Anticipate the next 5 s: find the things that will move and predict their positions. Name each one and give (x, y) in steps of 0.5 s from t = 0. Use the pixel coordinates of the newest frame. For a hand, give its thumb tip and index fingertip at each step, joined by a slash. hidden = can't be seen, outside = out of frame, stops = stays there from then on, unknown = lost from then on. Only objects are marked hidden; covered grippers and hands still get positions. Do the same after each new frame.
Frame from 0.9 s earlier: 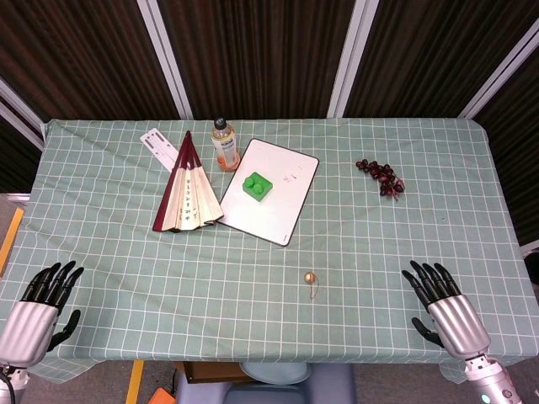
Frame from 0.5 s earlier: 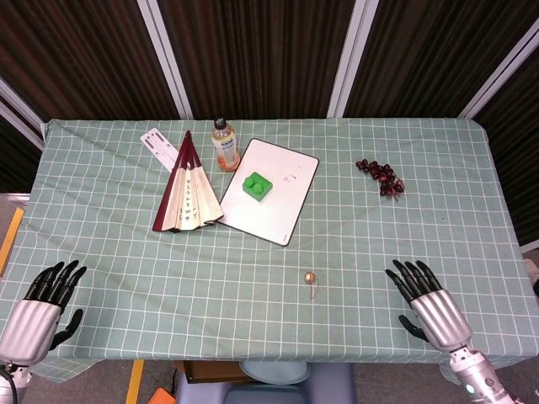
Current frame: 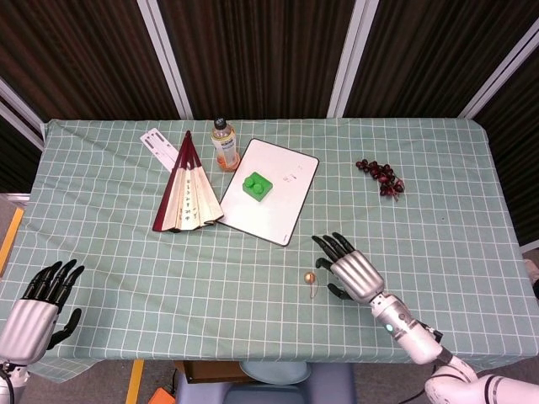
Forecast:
small golden bell with string: (310, 279) (310, 279) (310, 279) (310, 279) (309, 281) (311, 275) (321, 266) (312, 269) stops
right robot hand: (328, 285)/(318, 266) (315, 279)/(309, 268) (313, 278)/(309, 272) (311, 278)/(308, 274) (311, 277)/(309, 274) (314, 272)/(313, 269) (324, 265)/(323, 262) (317, 266)/(317, 263) (317, 268)/(316, 264) (313, 268)/(312, 264) (313, 268)/(311, 265)

